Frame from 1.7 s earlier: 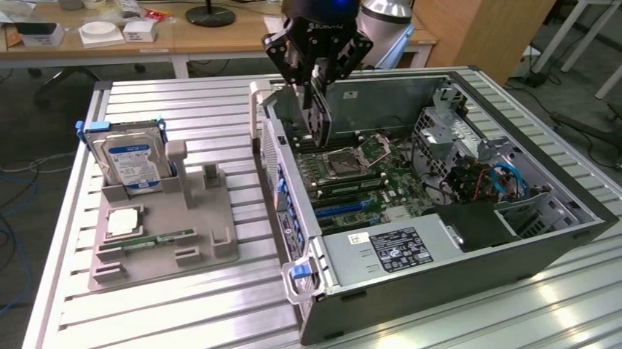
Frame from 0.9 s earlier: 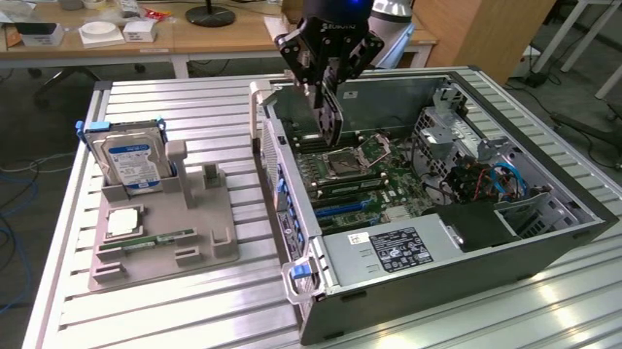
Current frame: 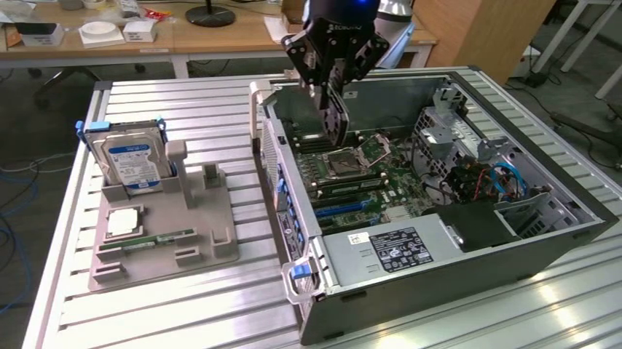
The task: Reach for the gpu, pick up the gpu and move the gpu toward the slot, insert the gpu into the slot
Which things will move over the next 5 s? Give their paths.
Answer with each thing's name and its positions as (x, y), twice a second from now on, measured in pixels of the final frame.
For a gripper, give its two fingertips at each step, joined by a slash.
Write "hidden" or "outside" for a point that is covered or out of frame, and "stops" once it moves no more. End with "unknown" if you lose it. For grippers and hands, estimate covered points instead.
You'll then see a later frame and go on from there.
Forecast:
graphics card: (331, 104) (334, 104) (338, 104) (343, 103) (350, 103) (357, 102) (364, 101) (371, 99) (377, 99) (382, 98) (388, 98)
gripper: (332, 105)/(320, 106) (334, 105)/(323, 106) (339, 105)/(328, 106) (344, 105)/(333, 106) (351, 104)/(340, 105) (358, 104)/(347, 105) (365, 103)/(355, 104) (372, 103)/(361, 104) (378, 102)/(368, 103) (384, 102)/(374, 103) (391, 101)/(381, 102)

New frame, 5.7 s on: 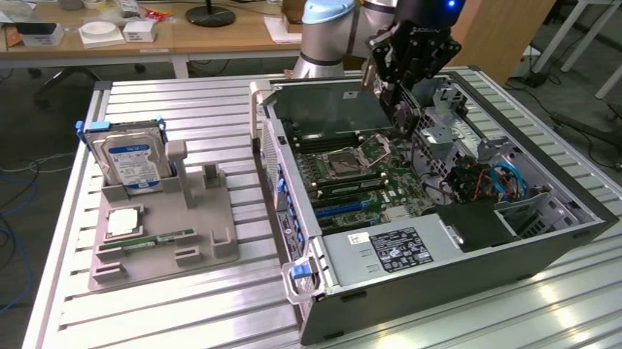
gripper: (399, 101)/(389, 102) (405, 101)/(395, 101) (411, 100)/(402, 101) stops

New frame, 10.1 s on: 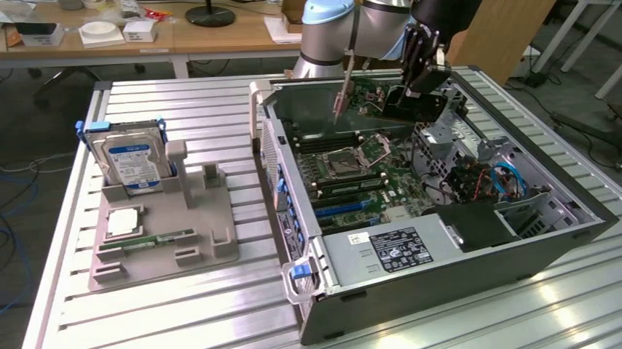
graphics card: (392, 100) (392, 100) (392, 101) (391, 104) (390, 108) (389, 112) (387, 116) (385, 121) (383, 125) (381, 128) (380, 129)
gripper: (401, 101)/(403, 107) (401, 101)/(403, 107) (401, 101)/(404, 108) (400, 104)/(404, 110) (398, 107)/(403, 114) (397, 111)/(402, 117) (396, 115)/(401, 122) (395, 118)/(400, 124) (390, 121)/(395, 128) stops

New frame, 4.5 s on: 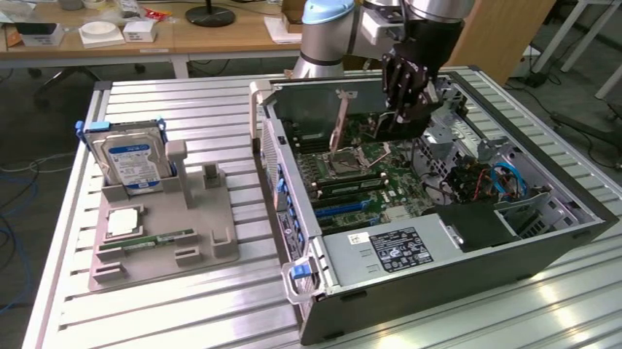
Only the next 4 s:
graphics card: (381, 128) (380, 129) (378, 130) (375, 132) (373, 134) (372, 137) (372, 139) (371, 142) (369, 145)
gripper: (389, 124)/(394, 131) (389, 126)/(393, 132) (386, 127)/(390, 134) (384, 129)/(388, 135) (385, 131)/(390, 138) (383, 134)/(387, 140) (381, 136)/(385, 143) (382, 139)/(386, 146) (379, 142)/(384, 149)

